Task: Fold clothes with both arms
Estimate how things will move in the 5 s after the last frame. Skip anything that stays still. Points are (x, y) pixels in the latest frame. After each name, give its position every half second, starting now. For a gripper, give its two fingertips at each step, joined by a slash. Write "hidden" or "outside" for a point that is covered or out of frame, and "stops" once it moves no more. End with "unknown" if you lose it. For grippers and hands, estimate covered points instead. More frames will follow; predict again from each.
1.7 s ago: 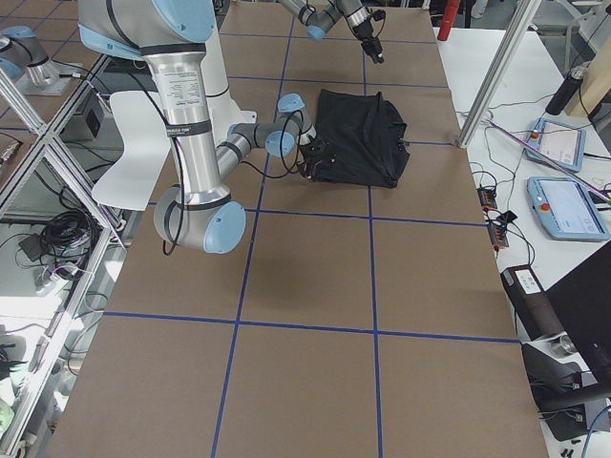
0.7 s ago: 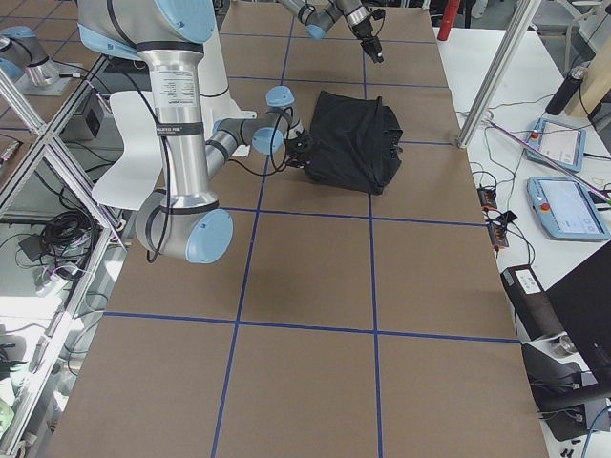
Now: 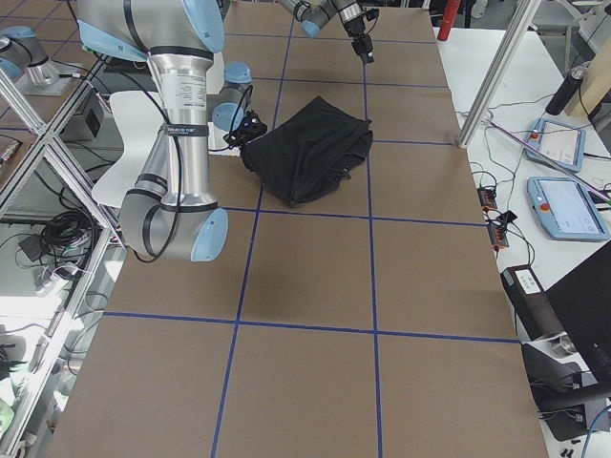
black shirt: (309, 150) (307, 150) (305, 151) (305, 151) (305, 151) (306, 151) (306, 151) (316, 147) (335, 146) (351, 147) (351, 148)
robot's left gripper: (365, 66)/(370, 65) (343, 74)/(349, 75) (322, 87)/(328, 89) (319, 97)/(323, 99) (314, 99)/(319, 101) (313, 101)/(316, 103) (316, 101)/(316, 101) (356, 98)/(356, 98) (405, 112)/(405, 112) (415, 112)/(416, 114) (392, 90)/(396, 96)
robot's right gripper: (241, 149)/(239, 150) (266, 130)/(251, 138) (298, 117)/(278, 131) (302, 121)/(281, 135) (303, 127)/(283, 141) (304, 130)/(284, 144) (305, 131)/(285, 145) (311, 130)/(292, 145) (316, 131)/(297, 146) (322, 128)/(304, 144) (310, 127)/(299, 144)

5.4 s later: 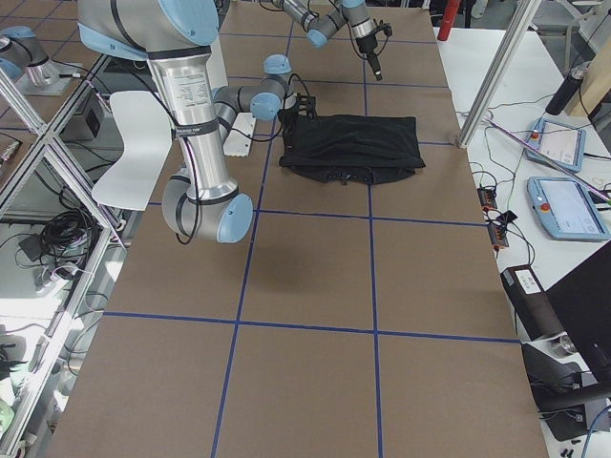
black shirt: (351, 149) (351, 149) (351, 149) (351, 149) (351, 149) (348, 151) (341, 154) stops
robot's right gripper: (292, 136)/(291, 152) (285, 151)/(292, 163) (286, 154)/(292, 163) (289, 160)/(289, 160) (291, 159)/(291, 159) (271, 167)/(271, 167) (276, 163)/(274, 170) (290, 153)/(277, 166) (296, 152)/(279, 165) (294, 157)/(276, 168) (292, 162)/(275, 172)

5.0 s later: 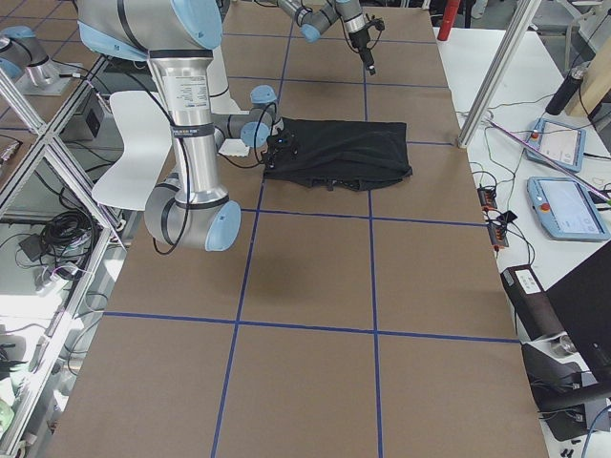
black shirt: (339, 155) (339, 154) (340, 154) (340, 154) (338, 154) (337, 154) (336, 154) (336, 154) (335, 154) (345, 153) (359, 152)
robot's left gripper: (369, 72)/(373, 76) (369, 71)/(373, 75) (369, 70)/(373, 75) (367, 71)/(372, 75) (331, 84)/(339, 84) (291, 107)/(300, 107) (278, 117)/(285, 119) (277, 122)/(281, 123) (276, 116)/(276, 116) (308, 94)/(308, 94) (354, 92)/(355, 92)
robot's right gripper: (292, 162)/(275, 172) (292, 164)/(276, 173) (285, 169)/(284, 170) (285, 164)/(284, 165) (283, 160)/(282, 160) (280, 159)/(279, 159) (280, 158)/(279, 159) (280, 158)/(279, 158) (280, 156)/(279, 157) (296, 148)/(295, 149) (342, 145)/(341, 145)

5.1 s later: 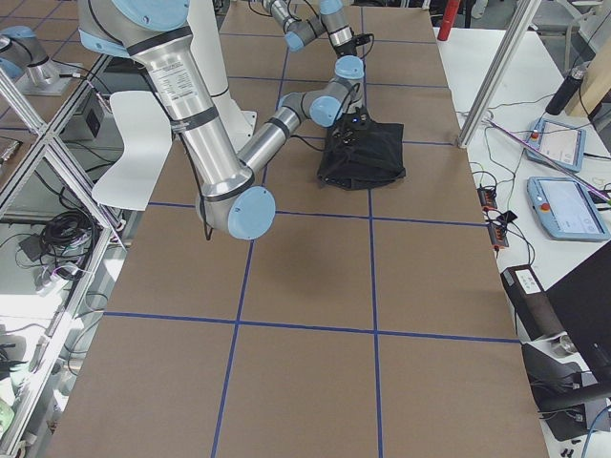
black shirt: (362, 152) (369, 153) (374, 154) stops
robot's left gripper: (361, 93)/(361, 93) (386, 102)/(386, 102) (404, 104)/(409, 104) (408, 96)/(423, 95) (403, 88)/(416, 87) (387, 71)/(399, 69) (384, 68)/(396, 67) (381, 67)/(393, 66) (378, 66)/(390, 65) stops
robot's right gripper: (352, 146)/(351, 146) (376, 153)/(375, 154) (395, 163)/(394, 164) (414, 147)/(400, 157) (398, 133)/(382, 146) (378, 136)/(373, 140) (375, 136)/(375, 136) (392, 139)/(392, 139) (418, 142)/(418, 142) (432, 141)/(432, 141) (428, 150)/(428, 150)

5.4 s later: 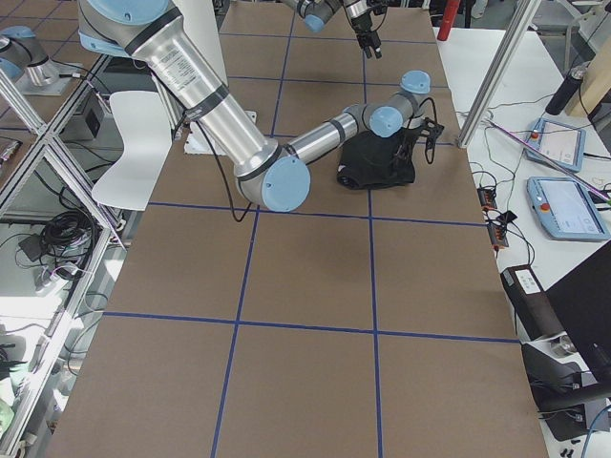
robot's left gripper: (369, 59)/(377, 59) (355, 42)/(355, 46) (352, 15)/(346, 23) outside/(344, 7) outside/(340, 5) outside/(341, 3) outside/(342, 3) stops
robot's right gripper: (402, 163)/(402, 163) (386, 189)/(386, 189) (363, 240)/(363, 240) (341, 254)/(343, 271) (332, 260)/(335, 290) stops

